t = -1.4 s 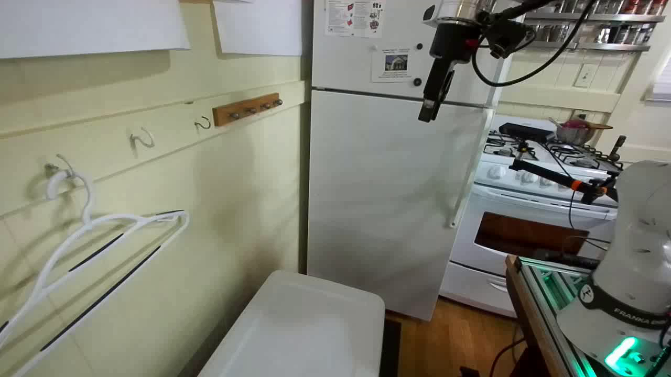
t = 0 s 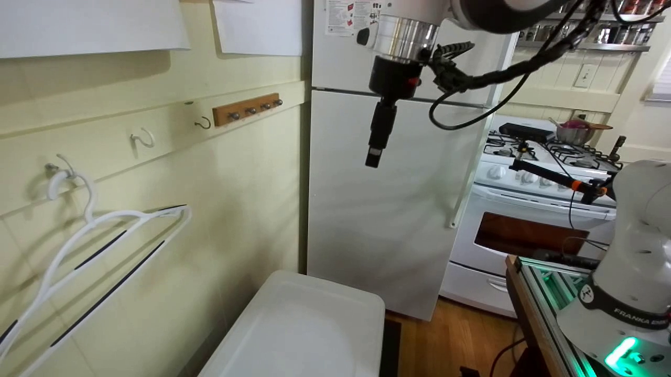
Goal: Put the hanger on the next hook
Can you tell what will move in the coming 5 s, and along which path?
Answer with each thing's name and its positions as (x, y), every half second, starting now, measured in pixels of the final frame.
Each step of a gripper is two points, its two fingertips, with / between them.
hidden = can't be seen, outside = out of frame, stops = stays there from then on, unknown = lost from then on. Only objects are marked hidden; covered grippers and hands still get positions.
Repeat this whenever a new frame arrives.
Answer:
gripper: (376, 147)/(372, 165) (308, 155)/(302, 183) (292, 156)/(285, 185) (275, 177)/(257, 207) (228, 205)/(191, 240) (195, 219)/(147, 255) (193, 217)/(145, 253) (193, 217)/(145, 252) (198, 224)/(151, 258) (189, 241)/(142, 278) (143, 251)/(83, 298)

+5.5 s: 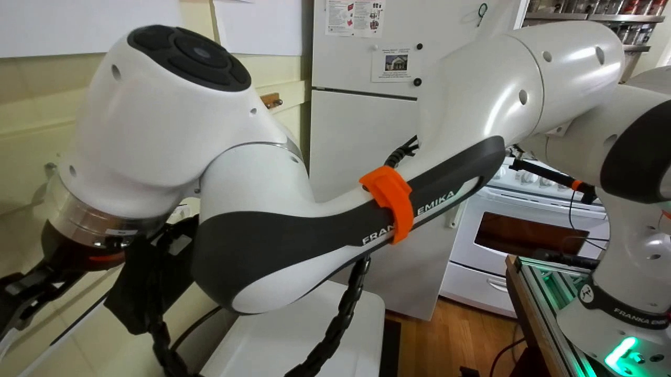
white plastic clothes hanger: (84, 262) (81, 265) (83, 262) (82, 263) (84, 262) (84, 263) (84, 264) (88, 257) (94, 246) (100, 235) (101, 233)
gripper: (101, 263)/(24, 317) (95, 277)/(14, 334) (114, 263)/(34, 304) (113, 271)/(27, 299) (97, 273)/(6, 300) (93, 273)/(4, 300) (91, 268)/(3, 291) (96, 274)/(10, 298) (77, 279)/(36, 290) (76, 274)/(53, 279) (75, 271)/(54, 274)

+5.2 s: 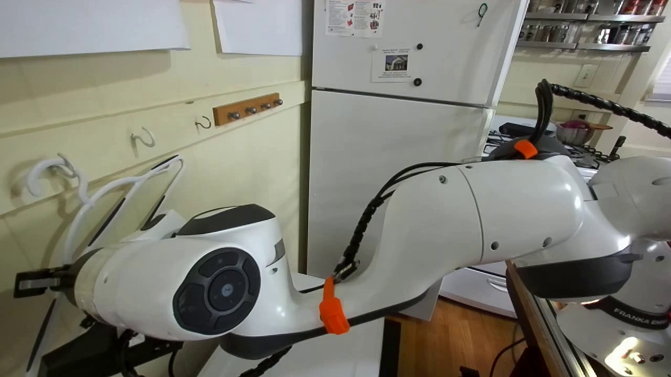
white plastic clothes hanger: (101, 232) (105, 229) (107, 227) (106, 227) (91, 247) (83, 258) (88, 250) (86, 243) (87, 237) (92, 240) (99, 237)
gripper: (75, 271)/(54, 273) (78, 269)/(58, 270) (80, 268)/(62, 267) (78, 270)/(60, 267) (88, 255)/(48, 247) (82, 228)/(58, 221) (76, 224)/(70, 222) (75, 207)/(69, 205) (84, 199)/(79, 197) (93, 202)/(88, 200) (91, 200)/(86, 198)

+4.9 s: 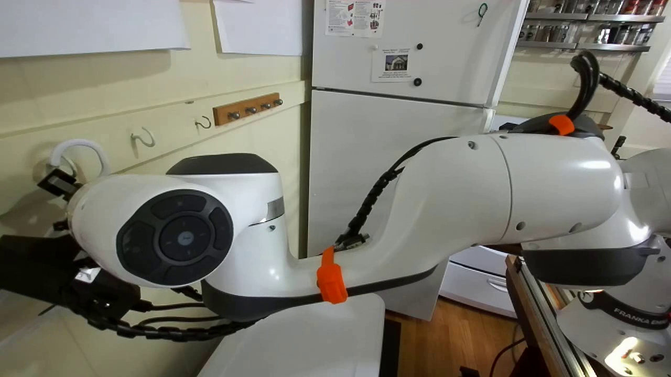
white plastic clothes hanger: (99, 237) (100, 237) (102, 243) (120, 239) (135, 225) (147, 219) (157, 214) (160, 213) (168, 207) (167, 205) (166, 202)
gripper: (92, 201)/(87, 198) (91, 200)/(86, 198) (94, 206)/(89, 203) (123, 205)/(118, 203) (152, 190)/(148, 187) (166, 182)/(162, 180) (175, 181)/(171, 179) (175, 182)/(171, 180) (180, 175)/(176, 173) (186, 170)/(182, 168) (181, 170)/(177, 168)

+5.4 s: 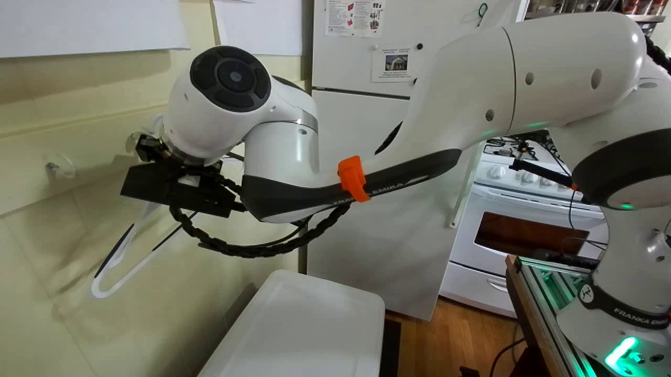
white plastic clothes hanger: (166, 200) (166, 197) (175, 195) (185, 193) (192, 191) (199, 187) (200, 183) (196, 183) (194, 183) stops
gripper: (176, 168)/(172, 167) (173, 171)/(168, 170) (174, 171)/(170, 171) (177, 176)/(173, 176) (184, 170)/(179, 169) (197, 167)/(193, 167) (202, 165)/(198, 165) (188, 169)/(184, 169) (182, 169)/(177, 170) stops

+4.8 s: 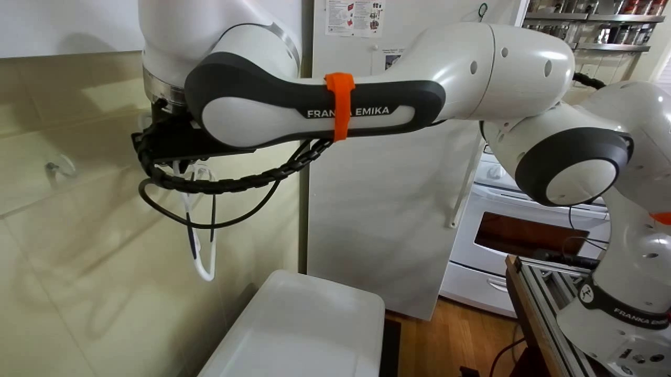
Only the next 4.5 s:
white plastic clothes hanger: (191, 183) (186, 185) (180, 186) (176, 192) (177, 192) (177, 192) (175, 195) (179, 189) (185, 184) (187, 176)
gripper: (183, 168)/(178, 169) (177, 167)/(172, 168) (169, 170)/(165, 171) (168, 179)/(164, 180) (167, 180)/(163, 182) (177, 180)/(173, 181) (181, 177)/(177, 178) (179, 174)/(175, 174) (176, 177)/(172, 178) (175, 171)/(172, 173)

